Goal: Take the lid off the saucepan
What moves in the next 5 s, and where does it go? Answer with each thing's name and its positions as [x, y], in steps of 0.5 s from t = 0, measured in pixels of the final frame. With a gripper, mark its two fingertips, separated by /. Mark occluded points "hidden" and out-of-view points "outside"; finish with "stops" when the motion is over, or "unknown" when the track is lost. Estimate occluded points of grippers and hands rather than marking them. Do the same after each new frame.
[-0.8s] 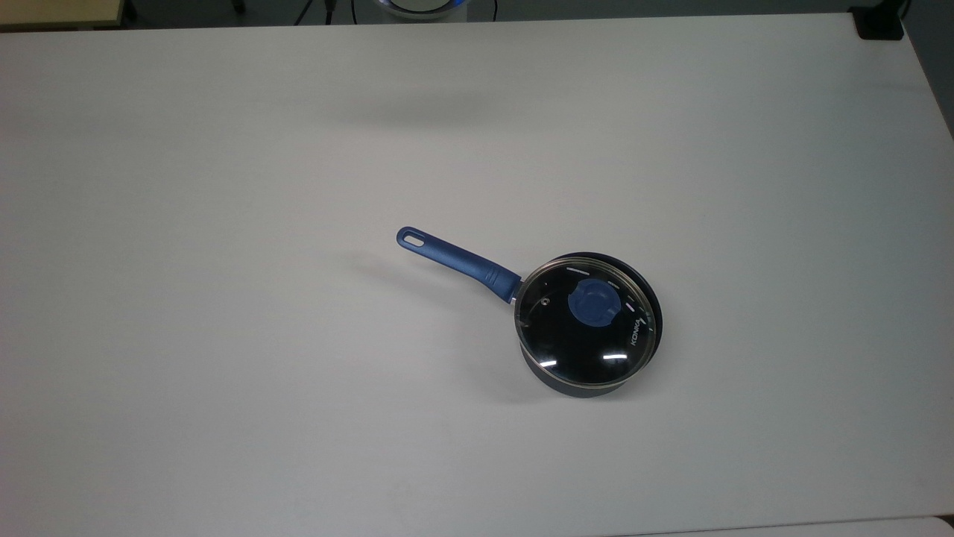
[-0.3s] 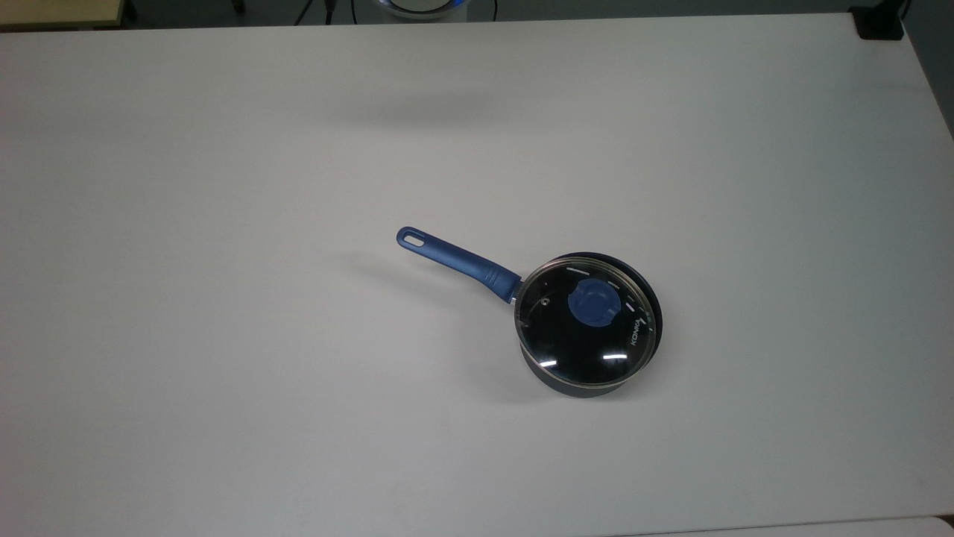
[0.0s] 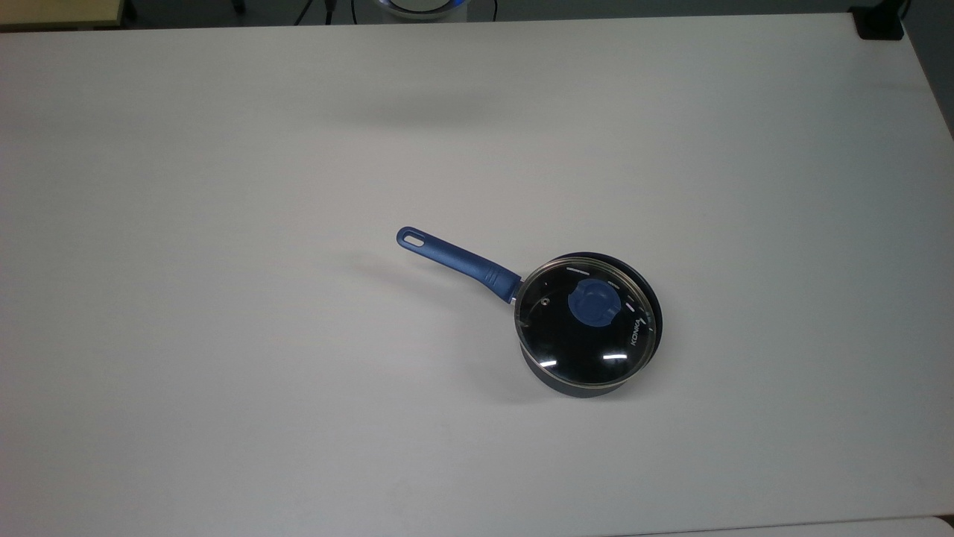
glass lid with blue knob: [586, 321] [586, 321] [586, 321] [586, 321] [586, 321] [586, 321] [586, 321] [584, 318] [577, 315] [520, 252] [422, 170]
gripper: [244, 0]/[329, 7] [244, 0]/[329, 7] [244, 6]/[331, 6] [359, 62]/[443, 68] [523, 181]/[596, 212] [585, 246]/[644, 287] [571, 278]/[625, 323] [566, 292]/[612, 331] [569, 302]/[603, 330] [523, 254]/[561, 283] [390, 105]/[438, 120]

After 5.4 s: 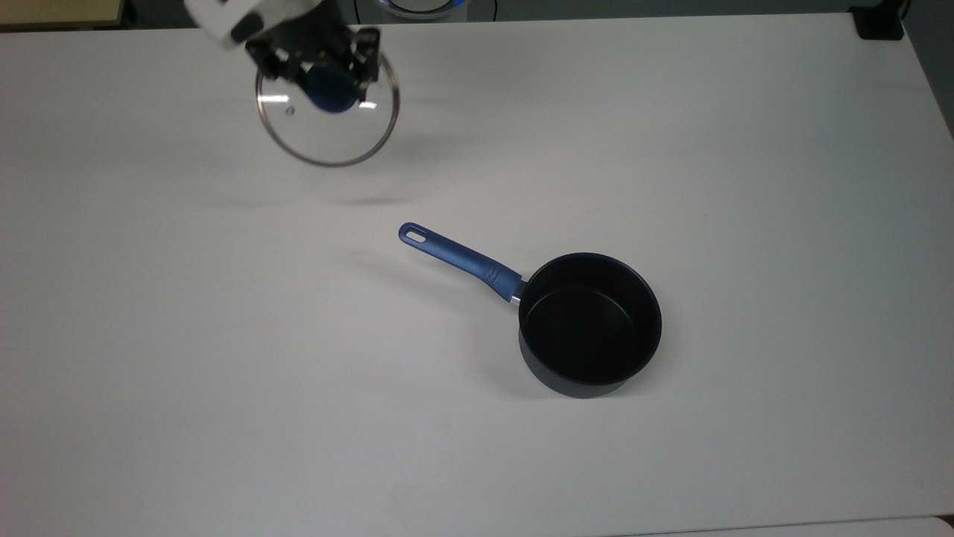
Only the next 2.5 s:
glass lid with blue knob: [328, 101] [326, 147] [343, 157] [355, 161] stops
gripper: [316, 96]/[361, 98] [315, 146]/[354, 146] [320, 147]/[366, 146] [301, 127]/[364, 132] [302, 54]/[376, 69] [304, 6]/[381, 28]

